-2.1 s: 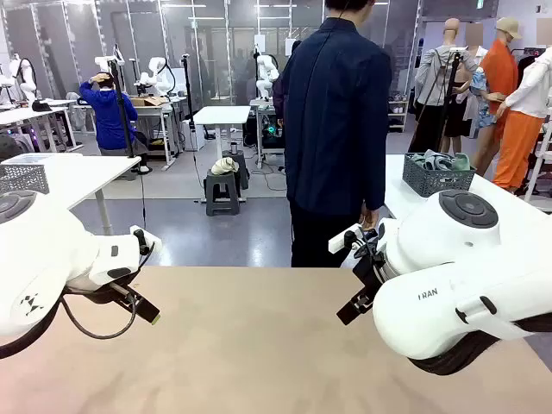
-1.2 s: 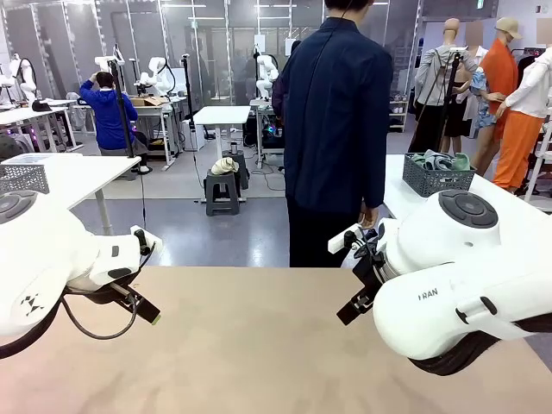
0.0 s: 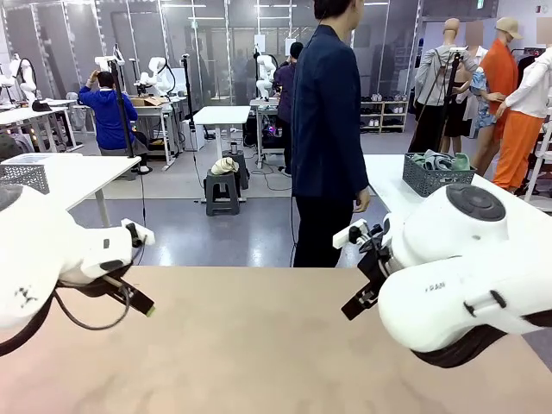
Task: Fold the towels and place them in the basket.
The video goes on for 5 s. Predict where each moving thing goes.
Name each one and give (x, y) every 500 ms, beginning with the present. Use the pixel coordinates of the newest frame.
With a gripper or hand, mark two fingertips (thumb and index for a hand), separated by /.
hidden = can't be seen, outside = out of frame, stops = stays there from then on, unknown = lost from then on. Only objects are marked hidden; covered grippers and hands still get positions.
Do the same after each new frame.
dark gray plastic basket: (439, 176) (439, 176) (439, 176) (439, 176) (439, 176) (439, 176) (439, 176) (437, 176) (429, 174) (421, 173) (415, 165)
white towel: (436, 163) (436, 163) (436, 163) (436, 163) (436, 163) (436, 163) (436, 163) (435, 163) (427, 161) (420, 160) (413, 153)
blue-gray towel: (441, 166) (441, 166) (441, 166) (441, 166) (441, 166) (441, 166) (441, 166) (439, 166) (431, 164) (423, 163) (415, 156)
green towel: (444, 166) (444, 166) (444, 166) (444, 166) (444, 166) (444, 166) (444, 166) (443, 165) (436, 164) (430, 162) (422, 154)
hand on the left: (367, 205)/(360, 212) (337, 214)/(327, 220) (358, 213)/(349, 220) (361, 215)/(352, 222) (361, 216)/(352, 224) (365, 212)/(356, 220) (385, 190)/(383, 197) (404, 171)/(406, 178) (412, 168)/(415, 175) (420, 165)/(425, 173) (427, 157)/(432, 165)
robot's left gripper: (150, 313)/(122, 296) (89, 253)/(65, 240) outside outside outside outside outside outside outside stops
robot's right gripper: (377, 293)/(348, 315) (428, 243)/(401, 263) (495, 160)/(469, 184) (539, 112)/(512, 140) outside outside outside outside stops

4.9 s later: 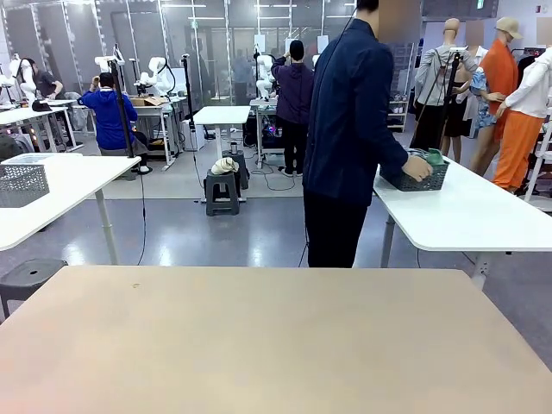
dark gray plastic basket: (414, 172) (417, 141) (421, 116) (427, 116) (421, 135) (410, 172) (437, 189) (480, 198) (510, 205) stops
white towel: (414, 159) (407, 131) (400, 115) (393, 142) (389, 158) stops
blue-gray towel: (417, 161) (407, 135) (397, 120) (389, 147) (384, 163) stops
green towel: (424, 160) (412, 131) (403, 113) (409, 141) (413, 158) stops
hand on the left: (427, 163)/(432, 171) (428, 131)/(431, 140) (430, 106)/(431, 116) (436, 107)/(436, 116) (428, 124)/(430, 134) (391, 166)/(392, 176) (349, 203)/(346, 211) (338, 220)/(334, 227) (344, 221)/(337, 229) (363, 226)/(353, 235) (365, 229)/(354, 239)
hand on the right: outside outside outside outside (402, 115)/(409, 118) (398, 146)/(410, 148) (419, 164)/(435, 165) (451, 173)/(470, 171) (466, 182)/(490, 169) (416, 171)/(429, 165) (387, 158)/(395, 156)

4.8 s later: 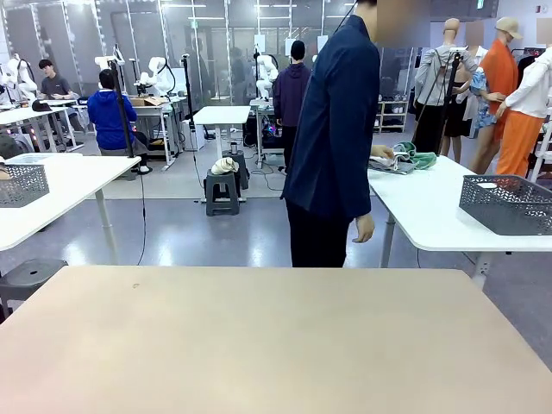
white towel: (389, 159) (388, 158) (383, 154) (369, 161) (355, 168) (274, 223) (253, 224) (258, 235) (258, 297) (255, 353) (252, 344)
hand on the left: (371, 232)/(360, 242) (357, 225)/(346, 233) (361, 198)/(353, 206) (353, 178)/(352, 187) (346, 158)/(352, 168) (244, 195)/(246, 204) (206, 196)/(212, 208) (183, 160)/(190, 172) (188, 220)/(191, 235) (197, 287)/(195, 306) (197, 273)/(196, 291)
hand on the right: (386, 157)/(394, 156) (387, 160)/(397, 156) (383, 148)/(388, 143) (367, 137)/(373, 138) (350, 126)/(357, 133) (298, 178)/(301, 184) (292, 198)/(289, 207) (329, 163)/(325, 172) (329, 228)/(329, 238) (319, 300)/(324, 312) (319, 283)/(327, 293)

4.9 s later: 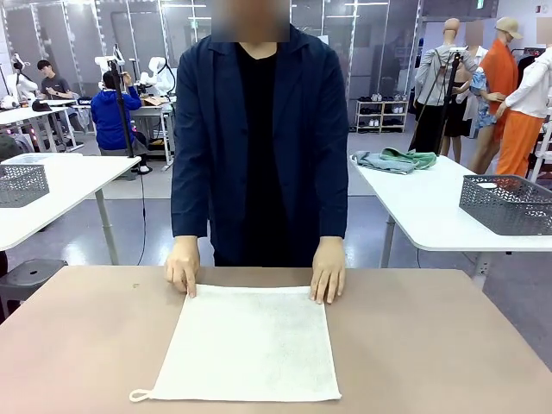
blue-gray towel: (384, 163) (384, 163) (384, 163) (384, 163) (384, 163) (384, 163) hidden (382, 162) (375, 156) (367, 151) (392, 160)
hand on the left: (195, 278)/(192, 297) (207, 252)/(209, 266) (241, 240)/(242, 251) (289, 237)/(285, 246) (337, 233)/(329, 241) outside outside outside outside (391, 129)/(398, 135) (416, 126)/(419, 132)
hand on the right: (313, 292)/(319, 303) (345, 246)/(356, 253) (358, 220)/(369, 226) (360, 208)/(367, 214) (361, 195)/(365, 203) outside outside outside outside (376, 116)/(381, 120) (389, 117)/(394, 122)
robot's left gripper: outside outside outside/(17, 162) (45, 358)/(72, 310) (68, 368)/(95, 320) (76, 372)/(104, 323) (126, 403)/(148, 353) (142, 408)/(161, 361) outside/(161, 370) outside/(162, 377) outside/(162, 377)
robot's right gripper: outside outside (442, 157)/(448, 192) (370, 329)/(383, 389) (356, 354)/(368, 410) (353, 356)/(365, 412) (330, 367)/outside (333, 385)/outside (333, 392)/outside stops

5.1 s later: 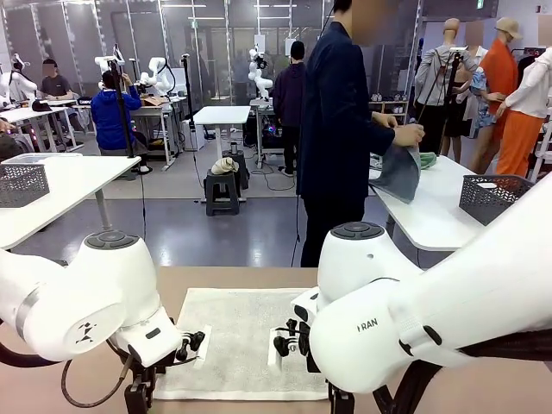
white towel: (250, 345) (250, 345) (250, 345) (250, 345) (250, 345) (250, 345) (250, 344) (250, 341) (250, 333) (249, 323) (249, 323)
blue-gray towel: (397, 166) (388, 189) (392, 189) (425, 155) (434, 165) (415, 187) (404, 187) (406, 185) (412, 185) (416, 188) (416, 189)
hand on the left: (420, 128)/(423, 134) (392, 183)/(386, 191) (404, 181)/(397, 190) (442, 133)/(442, 140) (434, 152)/(434, 159) (396, 187)/(392, 196) (389, 185)/(383, 194) (414, 178)/(411, 186) (433, 179)/(432, 186) (434, 186)/(432, 194) (426, 186)/(426, 192)
hand on the right: (392, 119)/(396, 125) outside outside (428, 93)/(432, 97) outside outside outside outside outside outside outside
robot's left gripper: outside/(163, 376) outside/(167, 376) outside/(170, 374) outside/(168, 380) (161, 410)/(170, 379) (170, 393)/(173, 382) (172, 385)/(172, 382) (173, 381)/(173, 380) (173, 353)/(173, 351) (169, 339)/(170, 338) (170, 339)/(170, 338)
robot's right gripper: (331, 387)/outside (331, 380)/outside (328, 379)/outside (327, 385)/outside (326, 384)/outside (326, 384)/(327, 401) (326, 390)/(326, 393) (324, 392)/(324, 393) (326, 358)/(326, 359) (325, 335)/(325, 335) (325, 335)/(325, 336)

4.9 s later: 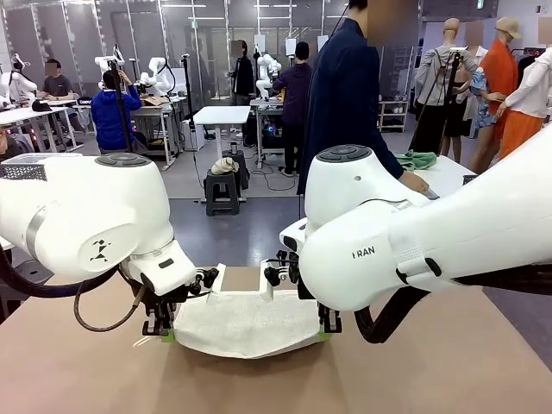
hand on the left: (426, 186)/(426, 192) outside outside outside outside outside (386, 215)/(378, 222) (423, 193)/(418, 202) (421, 190)/(417, 199) (410, 185)/(409, 193) outside
hand on the right: outside outside (383, 165)/(397, 162) (391, 156)/(403, 152) (398, 152)/(408, 148) outside outside outside outside outside outside
robot's left gripper: (170, 339)/(170, 338) (178, 328)/(179, 327) (187, 309)/(188, 308) (187, 295)/(187, 294) (191, 301)/(191, 299) (194, 295)/(197, 280) (192, 281)/(195, 265) (160, 250)/(163, 236) (109, 244)/(115, 231) (86, 260)/(96, 246) (86, 261)/(96, 246)
robot's right gripper: (325, 335)/(325, 336) (326, 325)/(326, 326) (315, 301)/(315, 302) (312, 290)/(312, 291) (309, 290)/(310, 293) (307, 279)/(308, 295) (307, 264)/(307, 277) (334, 244)/(326, 255) (327, 256)/(317, 266) (329, 252)/(319, 263) (334, 259)/(320, 267)

